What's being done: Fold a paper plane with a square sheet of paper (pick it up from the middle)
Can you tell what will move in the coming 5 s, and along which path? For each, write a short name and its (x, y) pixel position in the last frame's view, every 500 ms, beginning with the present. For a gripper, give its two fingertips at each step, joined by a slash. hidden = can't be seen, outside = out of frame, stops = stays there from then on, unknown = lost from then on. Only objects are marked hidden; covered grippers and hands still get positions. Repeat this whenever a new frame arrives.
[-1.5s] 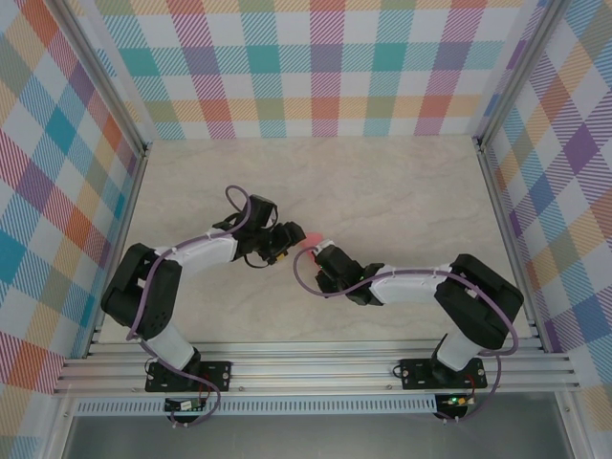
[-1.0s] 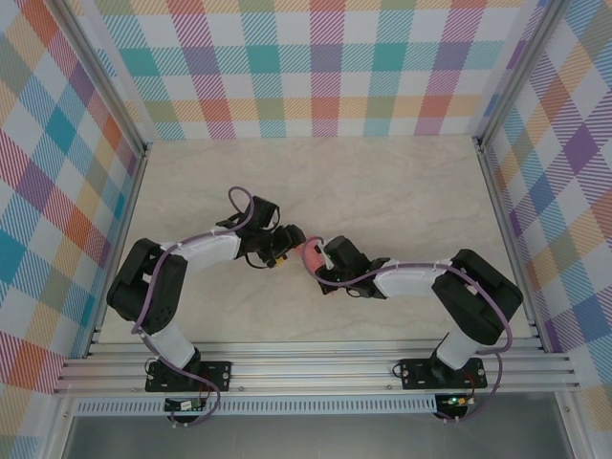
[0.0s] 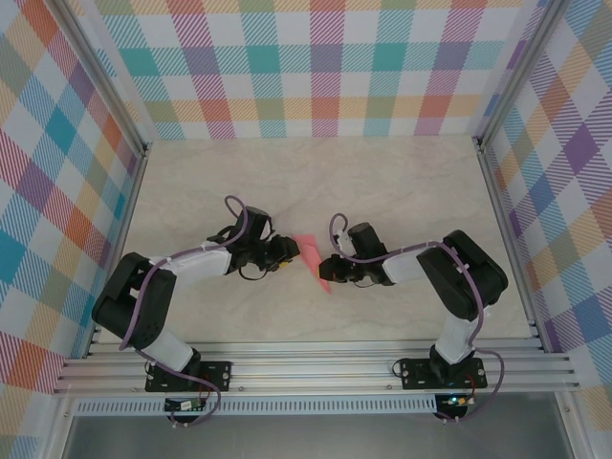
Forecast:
robot's left gripper: (291, 258)/(298, 253) (306, 254)/(311, 250) (315, 256)/(320, 252) (315, 255)/(320, 251) (314, 257)/(319, 253) (313, 258)/(318, 255) (311, 260)/(316, 256) (309, 257)/(318, 250) (278, 245)/(295, 230) (278, 262)/(296, 246) (289, 262)/(293, 259)

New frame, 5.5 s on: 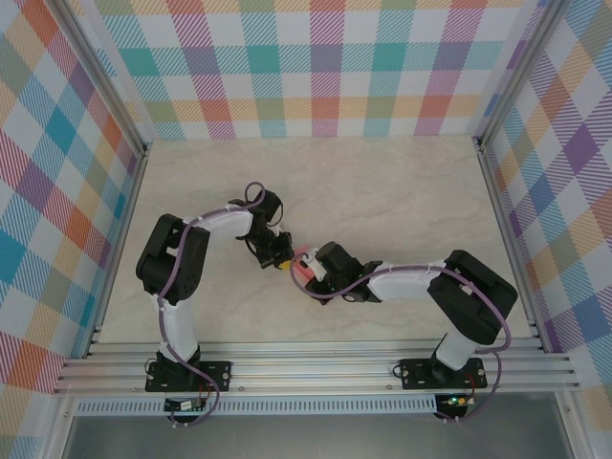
robot's left gripper: (292, 265)/(292, 265) (293, 268)/(294, 267) (295, 264)/(300, 261) (294, 264)/(300, 261) (285, 251)/(297, 245) (296, 261)/(302, 257) (314, 259)/(320, 255) (311, 263)/(317, 259) (314, 264)/(319, 261) (314, 271)/(320, 268) (314, 272)/(319, 269)
robot's right gripper: (309, 287)/(311, 285) (307, 290)/(311, 286) (310, 284)/(312, 282) (315, 286)/(316, 286) (322, 285)/(322, 285) (319, 287)/(320, 286) (319, 287)/(319, 287) (317, 287)/(317, 287) stops

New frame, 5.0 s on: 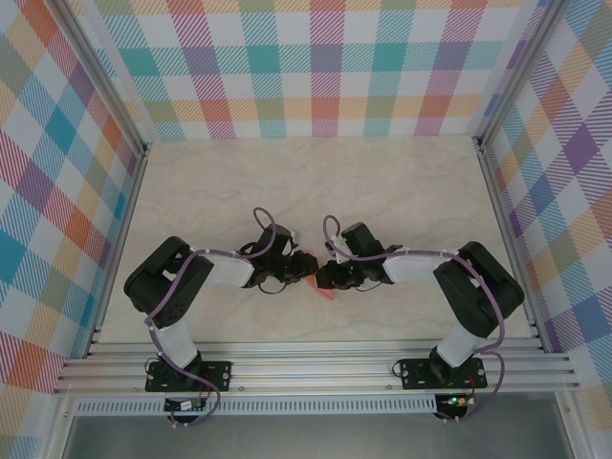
robot's left gripper: (314, 272)/(319, 269) (314, 272)/(319, 269) (313, 271)/(318, 268) (313, 272)/(318, 269) (312, 272)/(317, 269) (311, 270)/(316, 267) (307, 268)/(315, 261) (279, 259)/(299, 239) (284, 270)/(297, 258) (287, 269)/(289, 267) (284, 269)/(292, 265)
robot's right gripper: (315, 284)/(320, 285) (319, 295)/(321, 295) (318, 295)/(323, 295) (322, 290)/(324, 290) (320, 297)/(321, 298) (319, 297)/(322, 298) (316, 299)/(317, 299) (321, 289)/(322, 288) (316, 291)/(317, 291) stops

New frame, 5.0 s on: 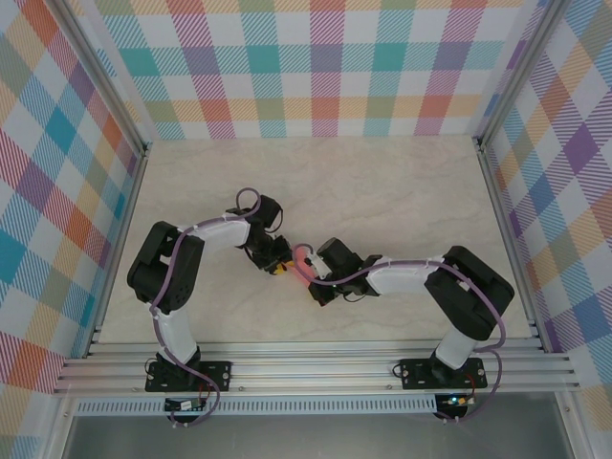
robot's left gripper: (284, 269)/(291, 265) (275, 261)/(290, 251) (288, 263)/(293, 259) (298, 258)/(303, 253) (297, 264)/(303, 258) (302, 266)/(308, 260) stops

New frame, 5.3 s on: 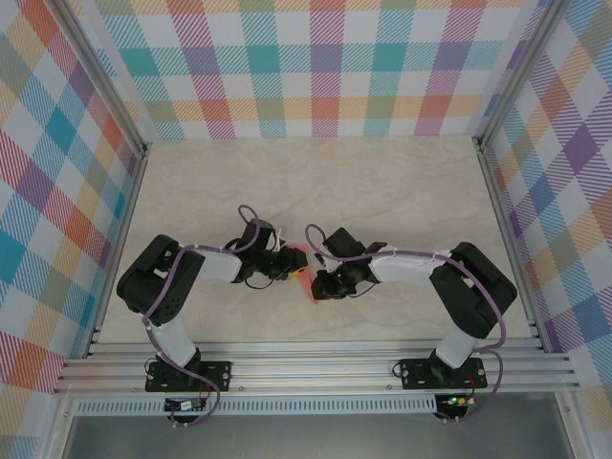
robot's left gripper: (304, 269)/(310, 265) (304, 269)/(310, 265) (304, 269)/(310, 265) (304, 269)/(309, 265) (304, 270)/(309, 265) (304, 269)/(309, 265) (304, 269)/(309, 265) (303, 265)/(309, 261) (299, 253)/(305, 249) (285, 231)/(291, 226) (294, 241)/(299, 238)
robot's right gripper: (314, 297)/(318, 297) (313, 302)/(313, 302) (311, 304)/(311, 304) (310, 296)/(311, 296) (309, 301)/(310, 301) (307, 286)/(307, 286) (304, 294)/(304, 294) (304, 294)/(304, 294) (308, 294)/(308, 294) (312, 299)/(312, 299) (314, 298)/(314, 298)

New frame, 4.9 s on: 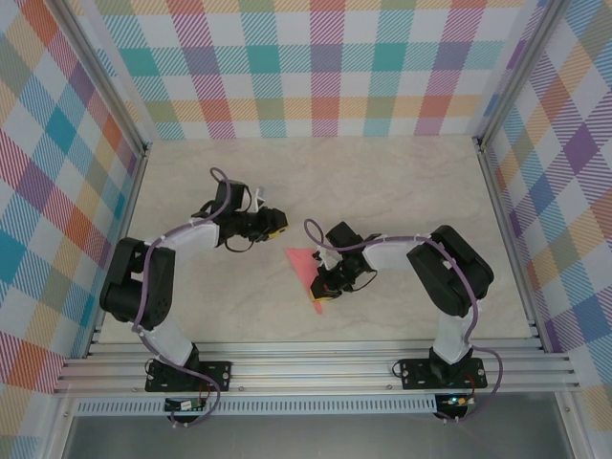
robot's left gripper: (285, 229)/(290, 225) (306, 267)/(312, 264) (306, 269)/(311, 267) (301, 263)/(306, 260) (285, 245)/(291, 241) (277, 255)/(296, 247) (284, 275)/(303, 270) (281, 282)/(288, 280) (282, 281)/(289, 279) (282, 280)/(288, 278) (262, 259)/(270, 256)
robot's right gripper: (313, 299)/(313, 299) (315, 295)/(316, 295) (306, 294)/(308, 294) (313, 306)/(314, 306) (313, 308)/(315, 308) (327, 268)/(337, 270) (322, 275)/(333, 277) (311, 281)/(322, 283) (303, 288)/(313, 289) (304, 294)/(311, 294) (317, 265)/(317, 265)

